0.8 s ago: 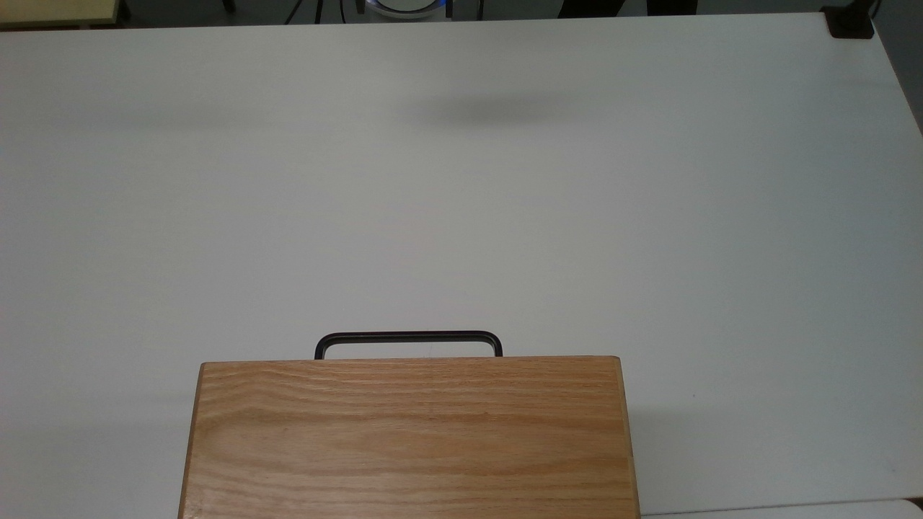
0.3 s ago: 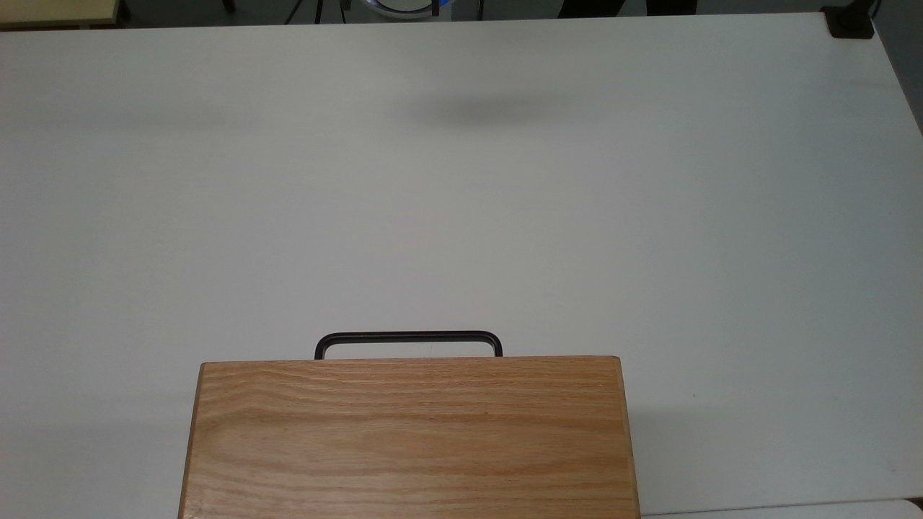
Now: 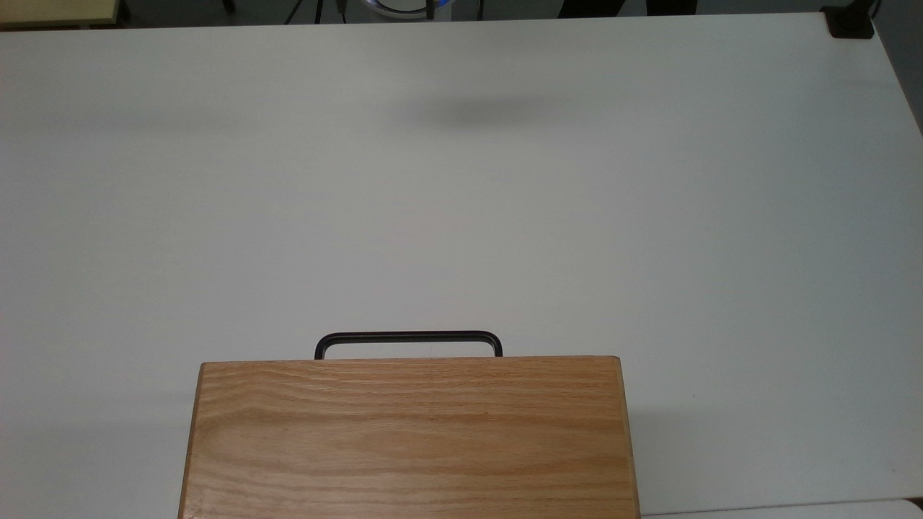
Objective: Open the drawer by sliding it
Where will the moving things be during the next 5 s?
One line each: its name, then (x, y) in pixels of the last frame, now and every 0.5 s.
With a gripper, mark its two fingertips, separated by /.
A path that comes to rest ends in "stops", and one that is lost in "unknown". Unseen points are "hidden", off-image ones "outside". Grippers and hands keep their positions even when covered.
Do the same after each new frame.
wooden drawer with black handle: (410, 451) (410, 451) (410, 451) (410, 451) (410, 451) (410, 451) (410, 451) (410, 451) (410, 451) (410, 426) (412, 362)
gripper: (346, 11)/(425, 17) (345, 32)/(414, 60) (376, 111)/(417, 156) (417, 207)/(431, 249) (422, 282)/(425, 313) (418, 335)/(418, 353) (416, 346)/(415, 355) (413, 343)/(411, 354) (409, 342)/(408, 350) (406, 320)/(405, 325) (409, 255)/(408, 259)

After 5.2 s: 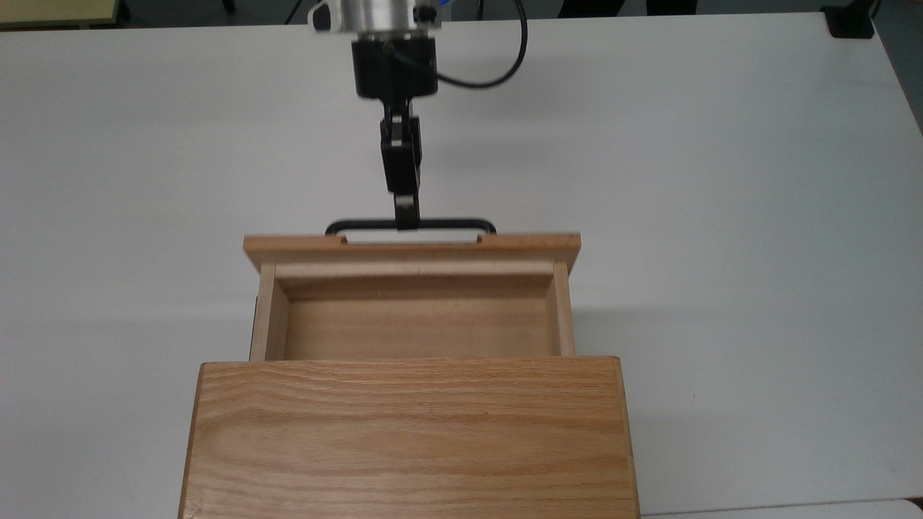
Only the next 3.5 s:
wooden drawer with black handle: (412, 330) (412, 291) stops
gripper: (409, 226)/(408, 230) (410, 183)/(409, 186) (397, 157)/(389, 170) (387, 82)/(381, 115) (383, 28)/(404, 70) outside/(487, 14) outside (383, 16)/(461, 13)

